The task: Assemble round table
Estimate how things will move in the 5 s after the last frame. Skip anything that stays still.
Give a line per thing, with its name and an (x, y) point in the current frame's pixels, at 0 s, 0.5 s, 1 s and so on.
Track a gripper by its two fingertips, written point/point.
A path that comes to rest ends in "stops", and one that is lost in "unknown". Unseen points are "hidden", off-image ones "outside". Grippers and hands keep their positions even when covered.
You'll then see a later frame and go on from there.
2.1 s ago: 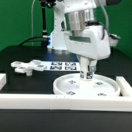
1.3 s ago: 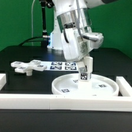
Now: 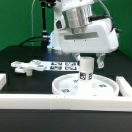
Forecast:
white cylindrical table leg: (86, 73) (86, 73) (86, 73) (86, 73) (86, 73) (86, 73) (86, 73) (86, 73) (87, 73) (88, 74) (89, 73)
gripper: (83, 66)/(98, 67) (79, 67)/(100, 66) (75, 69)/(97, 65) (76, 68)/(95, 63) (78, 69)/(90, 64) (87, 69)/(89, 65) (94, 69)/(87, 65) (95, 69)/(85, 65) (86, 70)/(78, 66) (80, 68)/(79, 68) (80, 67)/(80, 67)

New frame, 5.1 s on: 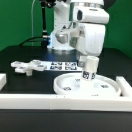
white cylindrical table leg: (89, 73) (87, 72) (87, 72) (87, 72) (87, 72) (87, 72) stops
gripper: (80, 67)/(80, 67) (81, 68)/(78, 65) (81, 69)/(75, 64) (88, 70)/(82, 65) (91, 70)/(85, 65) (89, 70)/(85, 67) (85, 71)/(88, 67) (84, 71)/(90, 68) (78, 70)/(91, 69) (80, 70)/(94, 69) (81, 69)/(94, 70)

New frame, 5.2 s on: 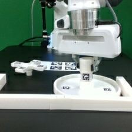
gripper: (81, 69)/(93, 71) (86, 68)/(91, 71) (88, 68)/(89, 72) (87, 63)/(94, 68) (83, 63)/(98, 66) (78, 65)/(100, 64) (77, 66)/(99, 63) (81, 68)/(98, 63) (88, 69)/(98, 64) (92, 71)/(93, 66) (95, 72)/(89, 66)

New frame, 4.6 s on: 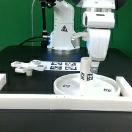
gripper: (94, 72)/(92, 66) (95, 72)/(87, 66) (95, 71)/(81, 66) (92, 71)/(83, 67) (90, 71)/(86, 67) (87, 71)/(87, 67) (84, 70)/(90, 67) (81, 67)/(92, 63) (61, 54)/(73, 51) (53, 54)/(67, 51) (27, 54)/(44, 51)

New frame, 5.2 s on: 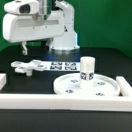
white cross-shaped table base: (29, 67) (29, 67) (29, 67) (29, 67) (29, 67) (29, 67) (29, 67) (29, 67) (29, 67) (35, 64) (42, 61)
gripper: (28, 54)/(45, 51) (19, 56)/(38, 54) (19, 58)/(37, 55) (19, 61)/(38, 58) (18, 62)/(37, 60) (19, 64)/(37, 62) (20, 66)/(37, 63) (20, 68)/(37, 65) (21, 68)/(36, 65) (23, 68)/(34, 65) (22, 68)/(34, 65)

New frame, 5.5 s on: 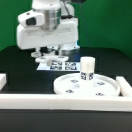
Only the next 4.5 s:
white cross-shaped table base: (49, 58) (60, 51) (71, 45) (81, 38) (84, 41) (87, 43) (89, 45) (89, 47) (89, 49) (88, 49)
gripper: (43, 58)/(56, 56) (54, 52)/(66, 50) (65, 42)/(77, 40) (74, 38)/(87, 37) (86, 39)/(98, 37) (83, 41)/(95, 39) (83, 45)/(96, 42) (83, 49)/(95, 46) stops

